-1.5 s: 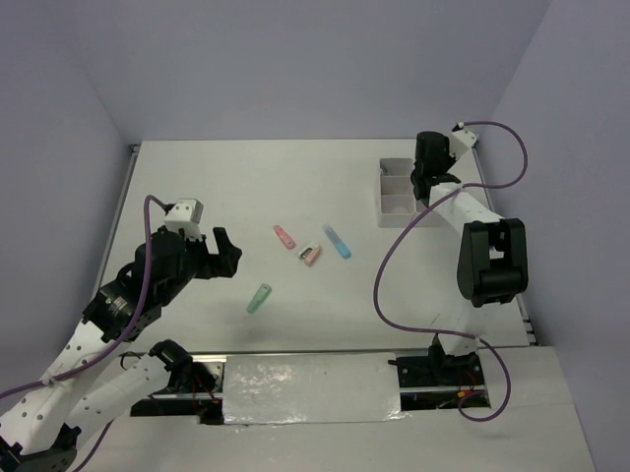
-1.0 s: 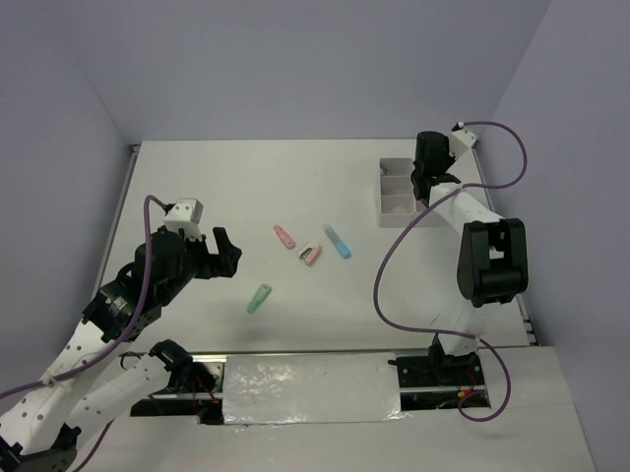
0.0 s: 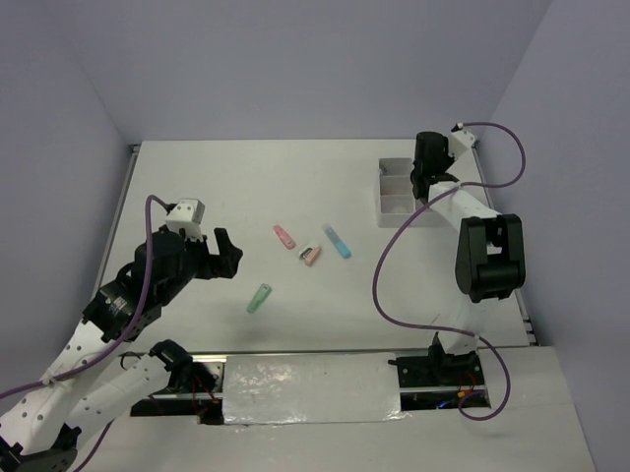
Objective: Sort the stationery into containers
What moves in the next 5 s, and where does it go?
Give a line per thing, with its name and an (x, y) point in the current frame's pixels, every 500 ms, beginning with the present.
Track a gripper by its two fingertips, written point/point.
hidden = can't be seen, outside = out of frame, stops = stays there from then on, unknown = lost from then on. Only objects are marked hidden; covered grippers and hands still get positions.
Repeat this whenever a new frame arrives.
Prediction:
blue highlighter: (337, 241) (337, 241) (337, 241) hidden hidden (315, 231) (309, 241) (303, 250) (303, 240) (295, 233) (283, 230)
robot's left gripper: (206, 247)/(241, 250) (206, 247)/(241, 250) (208, 250)/(243, 249) (211, 251)/(245, 251) (216, 257)/(249, 259) (234, 249)/(265, 249) (280, 230)/(301, 223) (293, 228)/(303, 223) (297, 231)/(299, 231) (292, 231)/(293, 230) (279, 223)/(278, 223)
robot's right gripper: (431, 157)/(437, 162) (428, 157)/(438, 165) (372, 143)/(396, 148) (336, 248)/(356, 240) (333, 255)/(347, 249) (335, 250)/(341, 247) (323, 258)/(328, 252) (310, 265)/(314, 259) (308, 258)/(313, 252) (317, 245)/(334, 234) (303, 234)/(306, 232)

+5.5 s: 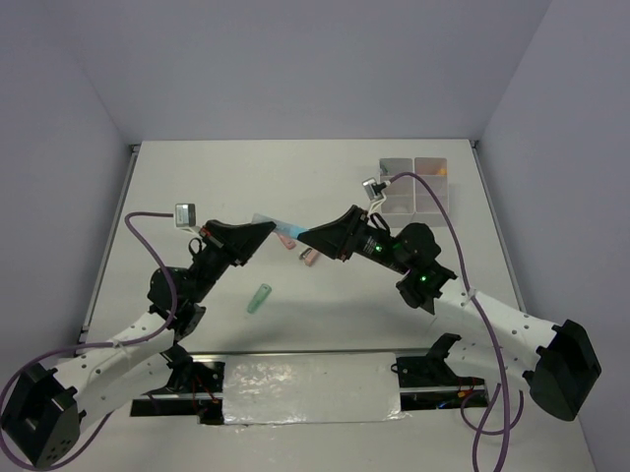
blue highlighter: (279, 226) (306, 211) hidden hidden hidden (430, 168) stops
robot's left gripper: (273, 221)/(272, 221) (274, 221)/(275, 219) (210, 214)/(242, 200) (213, 241)/(248, 240) (216, 244)/(250, 245) (217, 244)/(251, 246) (216, 244)/(250, 245) (204, 250)/(239, 246) (177, 249)/(215, 245) stops
robot's right gripper: (298, 234)/(300, 233) (300, 233)/(302, 232) (403, 176)/(409, 178) (432, 166)/(438, 168) (435, 167)/(440, 169) (428, 164)/(437, 167) (419, 158)/(438, 164) (307, 230)/(327, 221) (271, 235)/(286, 225) (283, 244)/(292, 237) (280, 247)/(286, 243)

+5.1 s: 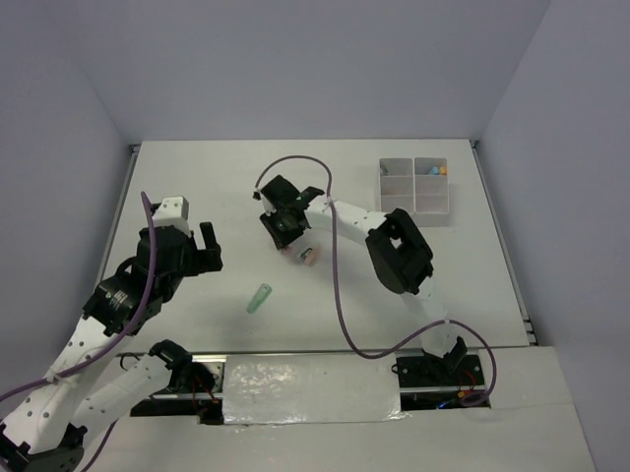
pink mini cutter: (282, 240) (388, 155) (432, 182) (428, 180) (423, 183) (421, 187) stops
green mini cutter: (259, 298) (259, 298) (259, 298) (259, 298) (259, 298) (259, 298) (259, 298) (259, 298) hidden hidden (290, 278)
robot's left gripper: (180, 249)/(218, 246) (181, 249)/(218, 247) (182, 249)/(220, 248) (185, 249)/(222, 248) (186, 248)/(223, 247) (186, 248)/(223, 247) (148, 256)/(186, 242) (130, 258)/(167, 239) stops
robot's right gripper: (280, 246)/(285, 242) (382, 164)/(389, 166) (433, 177)/(437, 183) (430, 173)/(433, 179) (425, 174)/(430, 183) (424, 172)/(429, 182) (308, 210)/(336, 210) (246, 287)/(279, 280) (243, 296)/(269, 292) (259, 296)/(267, 295) (274, 292)/(282, 291)

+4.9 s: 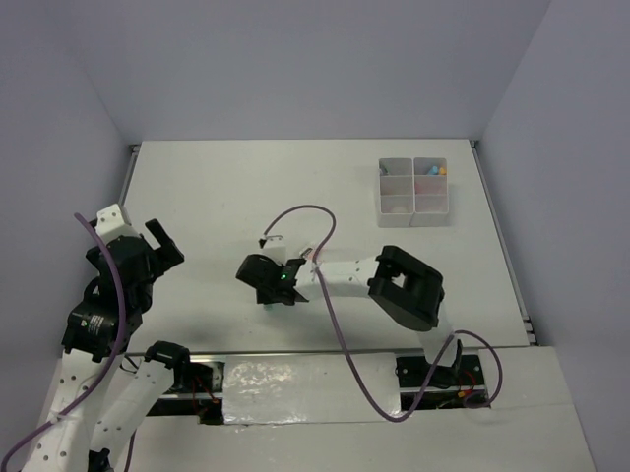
green mini cutter: (270, 296) (352, 221) (416, 194) (425, 185) hidden hidden hidden hidden hidden hidden hidden
robot's left gripper: (134, 257)/(170, 240) (136, 256)/(173, 240) (139, 256)/(176, 240) (144, 253)/(181, 239) (146, 252)/(183, 238) (146, 252)/(183, 238) (145, 252)/(182, 238) (160, 249)/(197, 239) (201, 251)/(234, 248) stops
robot's right gripper: (263, 294)/(272, 293) (354, 212)/(361, 217) (436, 189)/(440, 196) (427, 175)/(430, 183) (423, 176)/(429, 189) (410, 158)/(424, 175) (320, 196)/(352, 197) (308, 243)/(340, 247) (306, 241)/(337, 252) (300, 252)/(327, 263) (302, 256)/(316, 261)

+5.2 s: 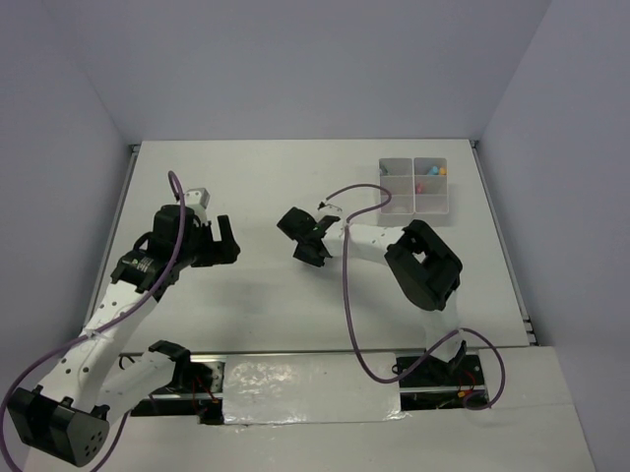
pink and white stapler: hidden hidden hidden (416, 180) (401, 175) (313, 253) (303, 261) (290, 268) (286, 262) (284, 256) (278, 250)
robot's left gripper: (206, 250)/(238, 248) (209, 251)/(241, 250) (211, 252)/(244, 252) (212, 252)/(245, 253) (216, 252)/(248, 254) (253, 225)/(271, 234) (274, 261)/(287, 250) (277, 264)/(289, 254) (284, 259)/(289, 255) (279, 251)/(281, 250) (268, 243)/(267, 247)
robot's right gripper: (304, 257)/(312, 260) (325, 237)/(333, 241) (393, 193)/(393, 201) (419, 175)/(414, 182) (399, 149)/(400, 157) (315, 275)/(320, 270) (310, 277)/(315, 269) (298, 281)/(303, 272) (295, 279)/(300, 270) (293, 267)/(315, 243) (282, 257)/(288, 251)

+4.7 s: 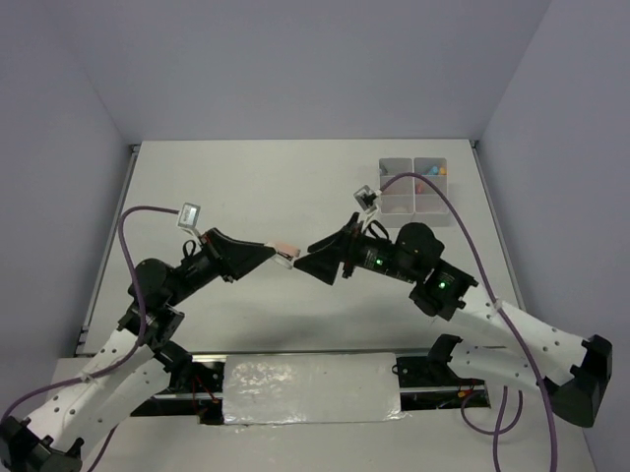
pink and white stapler: (282, 253) (288, 245) (333, 225) (399, 209) (433, 209) (434, 203) (433, 202) (433, 204) (429, 206) stops
robot's left gripper: (273, 247)/(274, 248) (269, 244)/(267, 247) (269, 241)/(268, 246) (212, 215)/(240, 201) (191, 255)/(227, 254) (193, 251)/(229, 252) (194, 251)/(229, 252) (192, 251)/(228, 252) (192, 251)/(227, 251) (192, 251)/(227, 252) (161, 250)/(199, 240)
robot's right gripper: (295, 259)/(307, 247) (281, 251)/(283, 246) (279, 250)/(280, 248) (402, 206)/(406, 210) (438, 212)/(439, 219) (437, 198)/(438, 205) (436, 199)/(437, 206) (437, 202)/(437, 209) (434, 205)/(435, 213) (436, 196)/(437, 211) (417, 176)/(447, 188)

